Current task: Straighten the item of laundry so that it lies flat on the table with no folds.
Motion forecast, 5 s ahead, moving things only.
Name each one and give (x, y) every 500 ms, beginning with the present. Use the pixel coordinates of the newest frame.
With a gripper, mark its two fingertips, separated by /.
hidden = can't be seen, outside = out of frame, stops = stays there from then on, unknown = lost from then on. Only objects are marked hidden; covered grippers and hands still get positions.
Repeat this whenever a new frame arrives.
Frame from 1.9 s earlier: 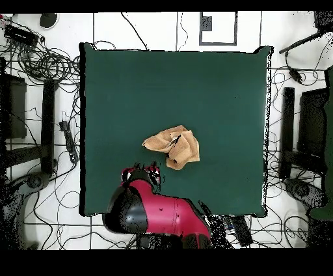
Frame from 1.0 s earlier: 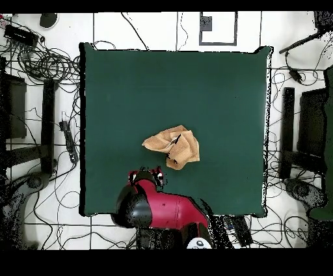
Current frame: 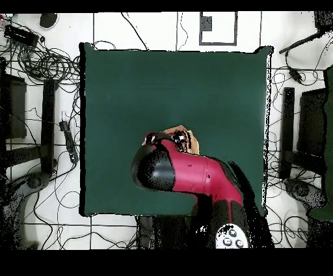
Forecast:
gripper: (170, 128)/(182, 128) (192, 121)/(204, 122) (185, 124)/(197, 124) (176, 125)/(187, 124) (164, 131)/(174, 130) (166, 133)/(177, 131) (178, 128)/(190, 128) (178, 129)/(189, 129) (175, 137)/(185, 137) (177, 139)/(185, 139) (183, 139)/(183, 139)

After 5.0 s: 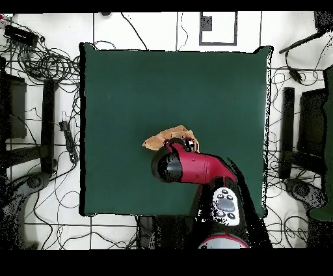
tan towel: (175, 146) (176, 146) (184, 142) (187, 142) (194, 140) (203, 132) (208, 120) (212, 108) (212, 108) (212, 110) (215, 114)
gripper: (183, 139)/(183, 139) (187, 142)/(187, 142) (199, 146)/(199, 146) (202, 145)/(202, 145) (211, 146)/(211, 146) (227, 129)/(227, 129) (229, 111)/(229, 111) (231, 95)/(231, 95) (228, 99)/(228, 99) (227, 111)/(227, 111) (234, 118)/(234, 118)

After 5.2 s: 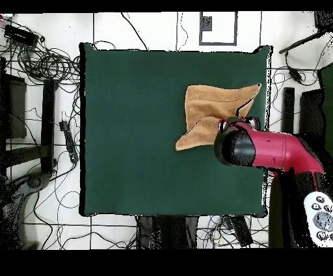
gripper: (237, 119)/(237, 119) (240, 121)/(245, 120) (240, 121)/(252, 120) (237, 120)/(250, 120) (212, 109)/(224, 108) (200, 108)/(211, 106) (199, 105)/(210, 104) (195, 95)/(206, 93) (186, 82)/(197, 81) (187, 79)/(198, 78) (199, 82)/(210, 82)

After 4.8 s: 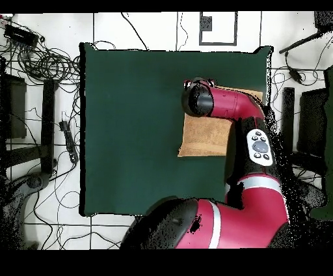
tan towel: (221, 121) (221, 121) (221, 121) (221, 121) (221, 121) (221, 121) (221, 121) (221, 120) (220, 118) (218, 114) (216, 110)
gripper: (196, 81)/(206, 81) (201, 81)/(212, 81) (192, 80)/(203, 79) (193, 86)/(203, 85) (191, 91)/(202, 90) (194, 94)/(205, 93) (195, 101)/(205, 100) (196, 97)/(205, 96) (195, 91)/(205, 90) (192, 85)/(202, 84) (190, 83)/(200, 82)

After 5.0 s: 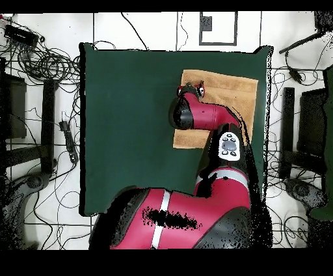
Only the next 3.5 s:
gripper: (190, 83)/(200, 82) (189, 81)/(199, 81) (186, 79)/(196, 78) (177, 71)/(188, 70) (172, 72)/(183, 71) (182, 93)/(194, 92) (180, 111)/(192, 111) (174, 124)/(186, 124)

